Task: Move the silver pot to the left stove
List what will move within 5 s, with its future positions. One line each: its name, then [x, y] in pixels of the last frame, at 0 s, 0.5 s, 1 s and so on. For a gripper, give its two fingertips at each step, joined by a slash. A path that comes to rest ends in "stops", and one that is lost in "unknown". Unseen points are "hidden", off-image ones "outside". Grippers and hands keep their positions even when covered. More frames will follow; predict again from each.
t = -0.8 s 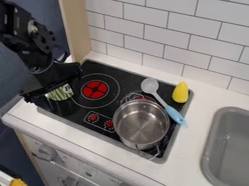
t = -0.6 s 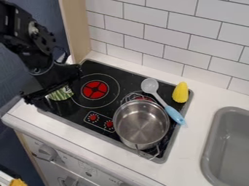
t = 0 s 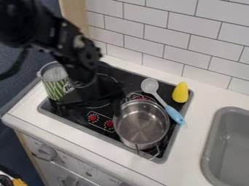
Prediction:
silver pot: [141, 125] [141, 125] [142, 126] [142, 128] [134, 109] [124, 86] [113, 71] [107, 75] [107, 81] [108, 83] [107, 85]
black robot gripper: [83, 123]/[118, 116] [101, 131]/[131, 127] [107, 134]/[126, 131] [113, 138]/[122, 135] [108, 119]/[113, 117] [101, 100]/[106, 96] [94, 89]/[100, 83] [92, 92]/[98, 85] [94, 97]/[100, 89] [94, 100]/[102, 91] [88, 99]/[105, 84]

